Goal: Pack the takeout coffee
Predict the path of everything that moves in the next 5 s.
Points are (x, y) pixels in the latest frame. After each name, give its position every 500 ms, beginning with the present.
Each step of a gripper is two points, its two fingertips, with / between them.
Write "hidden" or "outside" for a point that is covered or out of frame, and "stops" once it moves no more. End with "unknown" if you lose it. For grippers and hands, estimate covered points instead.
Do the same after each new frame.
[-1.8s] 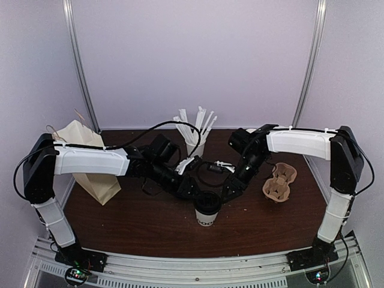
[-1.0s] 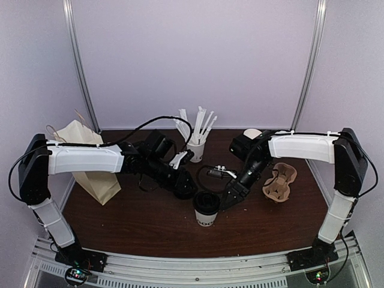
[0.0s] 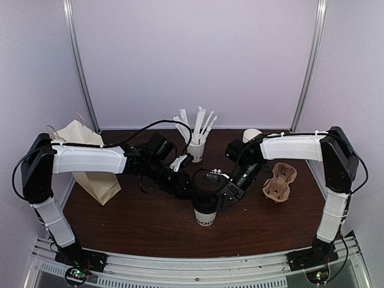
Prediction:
white coffee cup with black lid: (205, 208) (206, 208) (206, 208) (206, 208) (206, 208) (206, 208) (206, 208) (206, 208) (207, 206) (223, 184) (253, 163)
robot's left gripper: (191, 193)/(196, 193) (192, 194)/(197, 194) (193, 195)/(197, 194) (193, 196)/(196, 196) (190, 190)/(195, 191) (186, 174)/(194, 177) (169, 168)/(180, 172) (165, 171)/(176, 174) stops
robot's right gripper: (218, 212)/(220, 210) (218, 211)/(221, 210) (218, 211)/(222, 210) (218, 212)/(222, 214) (219, 210)/(223, 210) (224, 193)/(227, 184) (214, 206)/(213, 184) (208, 210)/(207, 190) (208, 209)/(206, 191) (225, 182)/(227, 166) (252, 160)/(258, 149)

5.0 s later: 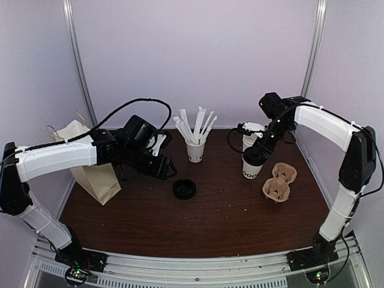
black plastic lid: (184, 189) (184, 189) (184, 189) (184, 189) (181, 187) (171, 174) hidden (169, 172) stops
cream paper bag with handles: (88, 161) (88, 161) (88, 161) (88, 161) (88, 161) (88, 161) (88, 161) (88, 161) (88, 162) (93, 166) (121, 174)
robot's left gripper: (164, 171)/(176, 173) (165, 171)/(176, 174) (168, 179)/(187, 186) (188, 194)/(197, 203) (199, 199)/(206, 206) (183, 186)/(190, 192) (185, 183)/(193, 193) (108, 142)/(129, 155) (75, 141)/(97, 150) (95, 156)/(95, 156) (139, 150)/(139, 150)
robot's right gripper: (252, 160)/(258, 149) (250, 163)/(257, 153) (248, 162)/(258, 149) (262, 153)/(274, 137) (263, 150)/(276, 136) (263, 152)/(275, 138) (265, 152)/(278, 138) (261, 155)/(271, 141) (261, 161)/(269, 147) (264, 176)/(270, 163) (264, 171)/(269, 157)

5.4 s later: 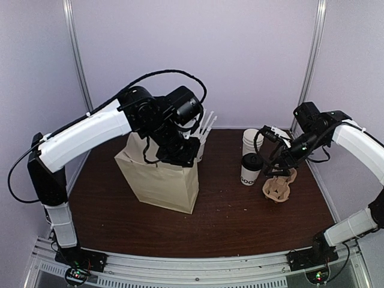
cream paper bag with handles: (161, 171) (166, 170) (170, 169) (170, 169) (170, 169) (171, 170) (180, 172) (184, 173) (185, 174) (184, 175) (184, 178)
brown cardboard cup carrier: (280, 182) (280, 182) (280, 182) (280, 182) (280, 182) (280, 182) (280, 182) (280, 182) (280, 182) (285, 181) (296, 180)
robot's left gripper: (191, 164)/(191, 164) (189, 124)/(208, 129) (152, 113)/(163, 128) (158, 120)/(163, 130) (166, 130)/(167, 134) (167, 134)/(167, 134) (162, 131)/(162, 131) (168, 142)/(168, 142) (168, 143)/(168, 143) (168, 143)/(168, 143) (168, 147)/(168, 147)
robot's right gripper: (265, 173)/(270, 159) (264, 173)/(268, 160) (268, 172)/(269, 159) (270, 172)/(270, 159) (268, 173)/(269, 161) (270, 170)/(271, 159) (284, 166)/(292, 158) (285, 185)/(290, 182) (274, 199)/(277, 196) (281, 202)/(284, 199) (302, 197)/(308, 192)

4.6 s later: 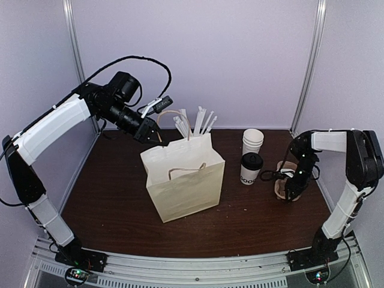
brown cardboard cup carrier: (288, 181) (296, 180) (296, 180) (296, 180) (296, 180) (296, 179) (297, 179) (300, 174) (301, 145) (262, 111) (246, 163)
robot's left gripper: (168, 144)/(168, 144) (168, 147)/(168, 147) (170, 146)/(170, 147) (170, 147)/(170, 148) (170, 148)/(170, 148) (170, 148)/(170, 148) (170, 148)/(170, 149) (169, 148)/(170, 148) (163, 137)/(171, 141) (166, 135)/(171, 137) (184, 146)/(184, 146)
robot's right gripper: (288, 202)/(292, 198) (304, 190)/(311, 184) (297, 179)/(305, 177) (294, 180)/(301, 178) (293, 181)/(300, 179) (294, 179)/(300, 178) (294, 181)/(300, 179) (298, 174)/(303, 172) (300, 146)/(306, 144) (264, 112)/(267, 109) (232, 111)/(231, 104)

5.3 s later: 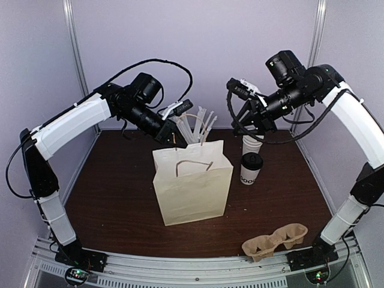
brown cardboard cup carrier: (274, 242) (272, 248) (272, 248) (271, 246) (268, 232) (264, 213) (264, 213) (264, 211) (263, 198) (259, 158) (220, 111)
robot's left gripper: (186, 147)/(186, 147) (181, 142)/(186, 144) (174, 135)/(180, 139) (174, 136)/(181, 139) (174, 136)/(181, 139) (174, 138)/(180, 141) (173, 136)/(180, 140) (173, 138)/(180, 142) (173, 138)/(180, 142) (171, 136)/(179, 141) (164, 131)/(172, 135)
robot's right gripper: (234, 134)/(234, 127) (278, 186)/(275, 176) (286, 234)/(279, 223) (278, 235)/(275, 230) (277, 214)/(276, 212) (274, 201)/(271, 192) (267, 215)/(266, 206) (263, 219)/(262, 208) (264, 215)/(263, 208) (260, 165)/(260, 157) (230, 109)/(228, 101)

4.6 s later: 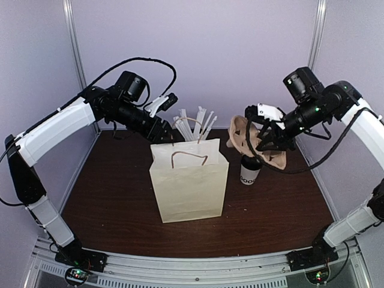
brown cardboard cup carrier: (257, 143) (211, 104) (183, 111) (178, 128) (182, 138) (191, 145) (196, 152) (196, 155) (196, 154) (196, 155) (203, 157)
robot's left gripper: (168, 136)/(177, 140) (164, 133)/(172, 137) (164, 140)/(172, 143) (165, 141)/(173, 145) (165, 142)/(173, 145) (165, 143)/(173, 146) (154, 125)/(163, 129) (150, 128)/(160, 131) (160, 138)/(168, 139) (160, 145)/(164, 144) (167, 144)/(167, 144)
robot's right gripper: (258, 149)/(257, 140) (217, 110)/(215, 102) (189, 117)/(186, 111) (182, 129)/(180, 123) (184, 146)/(182, 140) (196, 153)/(195, 145) (198, 160)/(198, 152) (199, 164)/(199, 155) (197, 162)/(198, 153) (198, 163)/(199, 154) (204, 162)/(205, 153)

